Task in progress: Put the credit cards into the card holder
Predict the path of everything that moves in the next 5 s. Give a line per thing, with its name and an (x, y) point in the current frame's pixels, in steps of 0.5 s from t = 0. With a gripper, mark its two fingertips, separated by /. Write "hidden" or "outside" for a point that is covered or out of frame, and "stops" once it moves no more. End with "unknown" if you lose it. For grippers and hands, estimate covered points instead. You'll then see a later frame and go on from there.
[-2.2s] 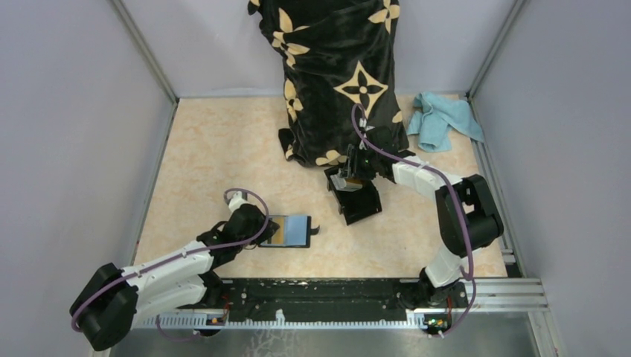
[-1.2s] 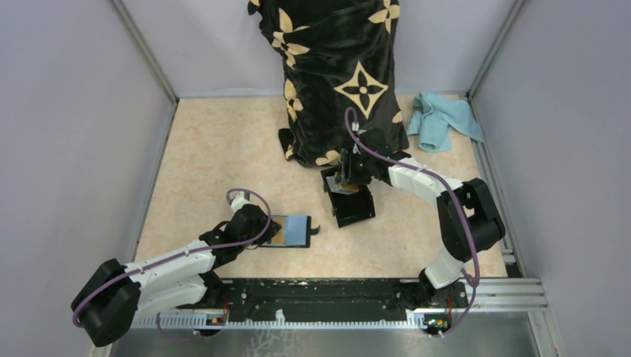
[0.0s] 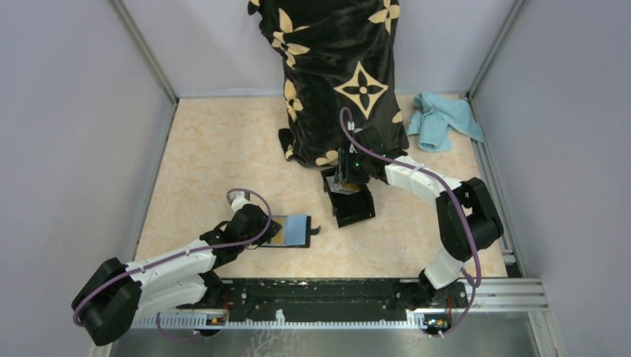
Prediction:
gold credit card: (349, 184) (346, 185) (343, 185) (342, 184) hidden hidden hidden (339, 219) (336, 224) (329, 228) (324, 227)
robot's left gripper: (278, 227)/(280, 225) (278, 227)/(280, 225) (278, 227)/(280, 225) (278, 227)/(280, 225) (278, 227)/(280, 225) (283, 213)/(288, 212) (300, 196)/(312, 200) (321, 205)/(329, 217) (329, 219)/(330, 232) (328, 226)/(328, 228) (321, 221)/(321, 224)
robot's right gripper: (335, 181)/(346, 181) (334, 182)/(341, 182) (329, 182)/(333, 182) (330, 181)/(331, 181) (343, 179)/(344, 179) (357, 169)/(357, 169) (359, 172)/(360, 172) (353, 208)/(353, 208) (344, 219)/(344, 219) (336, 220)/(336, 220) (333, 218)/(333, 218)

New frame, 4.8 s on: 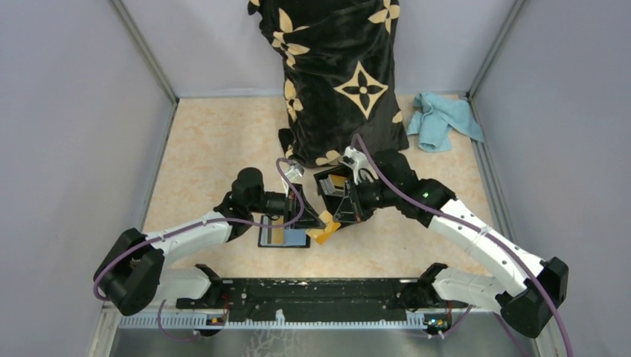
gold credit card: (323, 227) (324, 228) (319, 222) (307, 215) (291, 222) (277, 229) (273, 228) stops
robot's left gripper: (324, 223)/(324, 224) (318, 223)/(319, 226) (319, 226)/(319, 226) (301, 207)/(301, 207) (281, 225)/(281, 225) (278, 227)/(278, 227) (276, 226)/(276, 226) (268, 224)/(268, 224) stops
robot's right gripper: (334, 218)/(334, 217) (332, 217)/(332, 217) (332, 218)/(332, 218) (331, 211)/(340, 207) (314, 225)/(314, 225) (305, 230)/(306, 230) (299, 228)/(300, 228) stops

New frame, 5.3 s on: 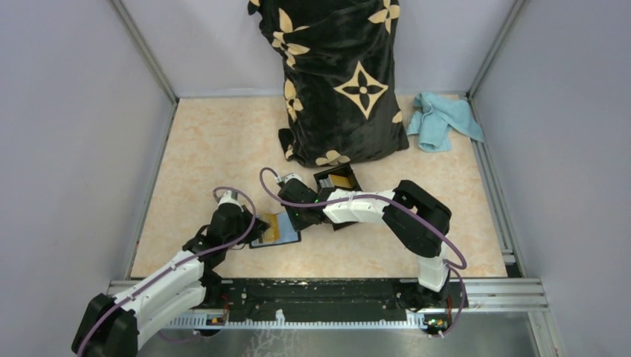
robot's left gripper: (268, 226)/(268, 226) (269, 228)/(269, 228) (270, 228)/(270, 228) (272, 228)/(272, 228) (272, 235)/(283, 229) (266, 237)/(279, 230) (262, 237)/(271, 232) (265, 234)/(272, 230) (268, 232)/(275, 228) (271, 232)/(279, 227) (274, 232)/(282, 228)

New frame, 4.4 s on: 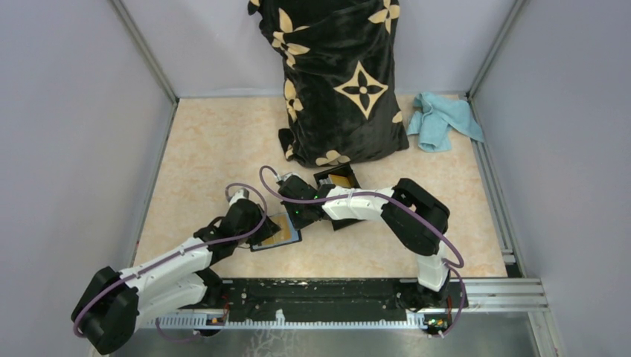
gold credit card: (277, 230) (279, 230) (282, 229) (285, 229) (287, 229) (288, 228) (289, 227) stops
robot's left gripper: (271, 232)/(279, 227) (274, 232)/(282, 228) (276, 230)/(284, 226) (278, 229)/(286, 225) (276, 228)/(286, 224) (267, 224)/(279, 217) (256, 239)/(269, 230) stops
robot's right gripper: (296, 224)/(296, 224) (296, 224)/(296, 224) (296, 224)/(296, 224) (297, 224)/(297, 223) (299, 222)/(304, 220) (301, 225)/(311, 219) (303, 225)/(315, 219) (306, 223)/(314, 219) (310, 218)/(320, 214) (306, 208)/(316, 204) (319, 193)/(331, 188)

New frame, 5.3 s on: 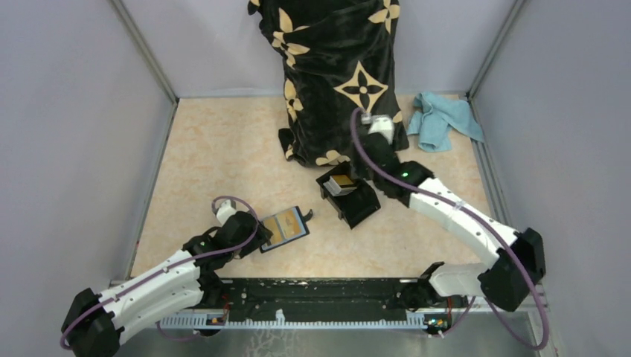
gold credit card: (291, 224) (298, 220) (302, 218) stops
black card holder with blue sleeves: (282, 229) (288, 225) (293, 223) stops
light blue cloth: (442, 120) (442, 120) (442, 120) (442, 122) (432, 137) (350, 117) (244, 144) (236, 158) stops
robot's left gripper: (256, 243)/(270, 233) (261, 238)/(276, 228) (268, 235)/(283, 226) (264, 238)/(280, 229) (258, 238)/(274, 229) (257, 232)/(273, 222) stops
robot's right gripper: (358, 164)/(378, 163) (424, 137)/(445, 149) (421, 97)/(442, 111) (425, 118)/(433, 123) (427, 137)/(428, 137) (357, 94)/(358, 94) (230, 124)/(246, 118) (263, 158)/(288, 148) (299, 164)/(320, 154) (317, 216)/(326, 211) (319, 218)/(328, 215)

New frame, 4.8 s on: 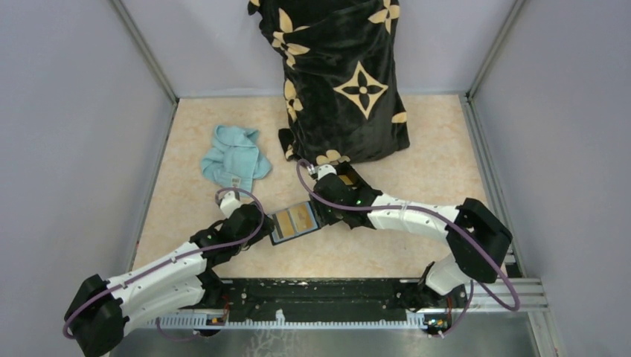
black card holder with blue sleeves: (294, 222) (294, 222) (294, 222) (296, 221) (296, 222) (293, 223) (291, 225) (289, 226) (289, 227) (287, 230) (286, 234)
robot's left gripper: (257, 230)/(273, 221) (258, 230)/(273, 220) (258, 230)/(273, 221) (258, 232)/(273, 223) (260, 233)/(273, 225) (267, 234)/(269, 232) (275, 233)/(275, 233) (276, 233)/(276, 233) (276, 234)/(276, 234) (274, 235)/(274, 235) (270, 236)/(270, 236)
robot's right gripper: (318, 217)/(327, 213) (319, 214)/(327, 211) (319, 211)/(323, 210) (322, 206)/(322, 206) (316, 198)/(317, 198) (308, 202)/(308, 202) (297, 210)/(297, 210) (289, 214)/(289, 214) (286, 225)/(286, 225) (280, 236)/(285, 232) (276, 242)/(287, 235)

